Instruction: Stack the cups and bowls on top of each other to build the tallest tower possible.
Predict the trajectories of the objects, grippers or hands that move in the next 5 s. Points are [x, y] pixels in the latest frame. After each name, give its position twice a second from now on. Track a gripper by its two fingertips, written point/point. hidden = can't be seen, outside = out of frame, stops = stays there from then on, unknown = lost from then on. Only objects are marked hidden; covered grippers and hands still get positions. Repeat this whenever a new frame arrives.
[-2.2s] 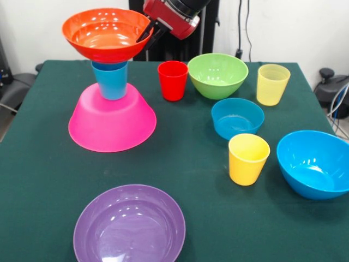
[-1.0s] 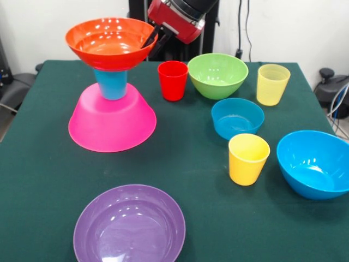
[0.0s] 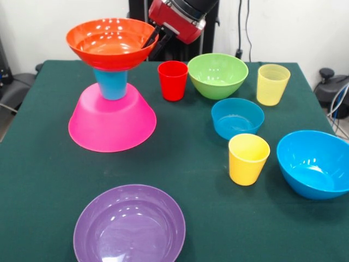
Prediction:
orange bowl: [112, 44] [111, 38] [110, 39] [109, 43] [110, 42] [111, 42] [112, 42] [114, 42] [109, 33] [101, 26] [99, 30]
gripper: [148, 55]/[148, 55] [146, 50]/[146, 50] [146, 51]/[146, 51] [147, 56]/[147, 56] [148, 56]/[148, 56] [148, 55]/[148, 55] [149, 55]/[149, 55] [150, 55]/[150, 55] [146, 48]/[146, 48] [135, 37]/[135, 37] [132, 39]/[132, 39]

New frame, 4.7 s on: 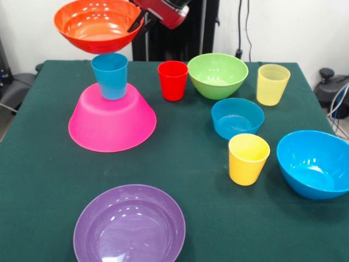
orange bowl: [99, 25] [99, 33] [101, 41] [102, 45] [101, 45] [101, 46] [102, 47] [102, 47] [102, 48] [105, 50] [108, 47]
gripper: [134, 37]/[134, 37] [134, 43]/[134, 43] [141, 53]/[141, 53] [140, 52]/[140, 52] [139, 52]/[139, 52] [139, 54]/[139, 54] [140, 54]/[140, 54] [139, 55]/[139, 55] [139, 55]/[139, 55] [143, 57]/[143, 57] [145, 55]/[145, 55]

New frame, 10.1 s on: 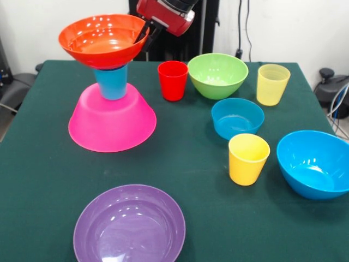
gripper: [141, 49]/[141, 49] [139, 47]/[134, 45] [148, 52]/[130, 42] [153, 53]/[135, 43] [153, 53]/[135, 43] [153, 53]/[135, 44] [151, 52]/[134, 42] [155, 50]/[137, 39] [152, 50]/[134, 38] [154, 47]/[135, 36] [158, 45]/[138, 33]

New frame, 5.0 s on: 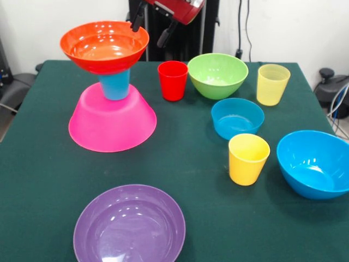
gripper: [158, 45]/[138, 33] [163, 47]/[143, 36] [155, 49]/[133, 37] [149, 47]/[126, 34] [154, 57]/[129, 44] [183, 91]/[152, 83] [195, 102]/[166, 99] [212, 107]/[184, 105] [222, 114]/[195, 113] [228, 116]/[201, 114] [228, 114]/[202, 112]

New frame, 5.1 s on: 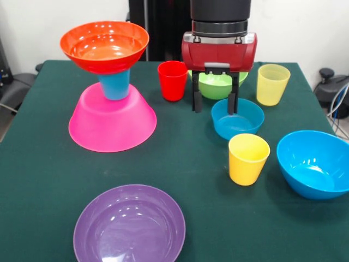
gripper: [228, 113]/[202, 111] [232, 101]/[207, 99] [232, 98]/[207, 96] [232, 95]/[206, 94] [232, 94]/[206, 92] [223, 86]/[198, 85] [223, 91]/[197, 89] [237, 108]/[212, 107] [238, 118]/[214, 117] [224, 119]/[199, 117] [219, 125]/[192, 123]

